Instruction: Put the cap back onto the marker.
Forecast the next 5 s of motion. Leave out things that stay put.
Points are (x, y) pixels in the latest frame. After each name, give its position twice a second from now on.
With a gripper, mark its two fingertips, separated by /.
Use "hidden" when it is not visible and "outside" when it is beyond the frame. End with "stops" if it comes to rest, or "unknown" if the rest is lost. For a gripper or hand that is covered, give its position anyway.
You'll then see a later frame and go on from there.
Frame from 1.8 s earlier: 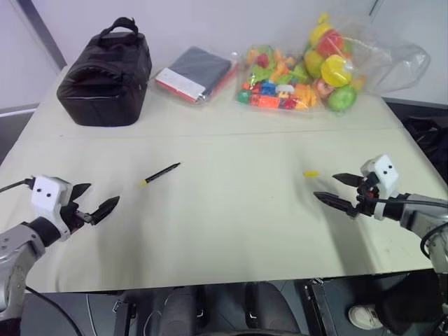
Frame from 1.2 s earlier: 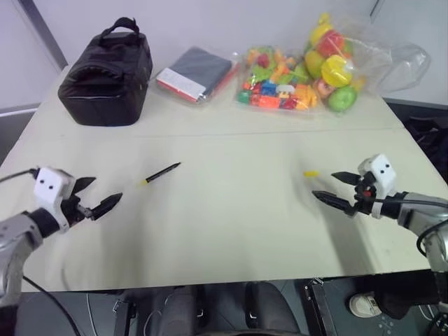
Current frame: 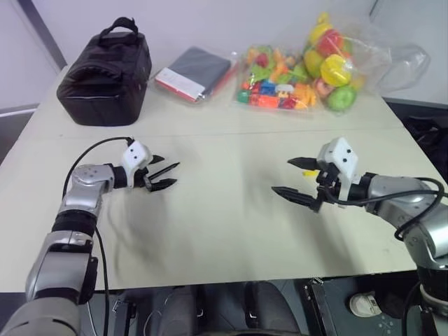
black marker with yellow tip: (162, 174) (162, 174) (163, 174) (184, 148) (178, 160) (175, 166) (173, 165) (174, 164) (195, 152) (218, 145) (227, 148)
yellow marker cap: (311, 174) (311, 174) (311, 174) (311, 174) (311, 174) (311, 174) (311, 175) (310, 169) (290, 151) (272, 144) (266, 147)
left gripper: (165, 159)/(177, 180) (169, 163)/(176, 175) (172, 168)/(174, 171) (197, 144)/(198, 148) (192, 155)/(193, 160) (188, 161)/(190, 166) (187, 161)/(189, 165) (188, 159)/(189, 164) (208, 148)/(209, 152) (230, 142)/(230, 146) (238, 146)/(239, 150)
right gripper: (287, 161)/(271, 188) (287, 162)/(271, 189) (290, 162)/(274, 188) (326, 150)/(311, 173) (316, 158)/(304, 180) (312, 161)/(302, 183) (310, 170)/(306, 180) (310, 167)/(308, 172) (290, 148)/(288, 154) (271, 140)/(269, 147) (265, 143)/(264, 150)

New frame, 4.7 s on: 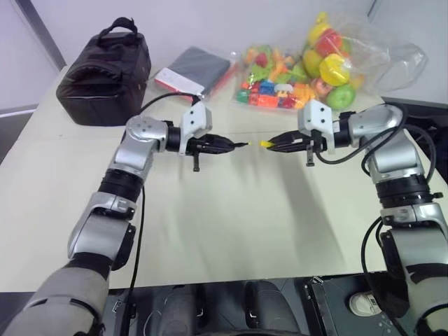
black marker with yellow tip: (224, 146) (228, 149) (230, 150) (230, 152) (232, 155) (232, 159) (231, 161) (225, 163) (221, 165) (226, 163) (203, 159)
yellow marker cap: (269, 145) (264, 147) (263, 149) (262, 151) (259, 157) (256, 165) (253, 168) (248, 169) (245, 169) (250, 168) (226, 158)
left gripper: (234, 144)/(235, 148) (240, 146)/(240, 151) (241, 148)/(241, 152) (240, 150)/(241, 155) (239, 153)/(240, 158) (240, 158)/(239, 164) (239, 161)/(237, 166) (235, 162)/(234, 168) (232, 164)/(231, 169) (236, 162)/(236, 168) (214, 156)/(214, 161)
right gripper: (268, 141)/(267, 148) (264, 144)/(263, 151) (263, 145)/(262, 152) (263, 148)/(261, 155) (258, 154)/(257, 161) (257, 161)/(255, 169) (253, 165)/(252, 172) (248, 165)/(247, 173) (245, 166)/(243, 173) (250, 165)/(248, 172) (273, 141)/(266, 161)

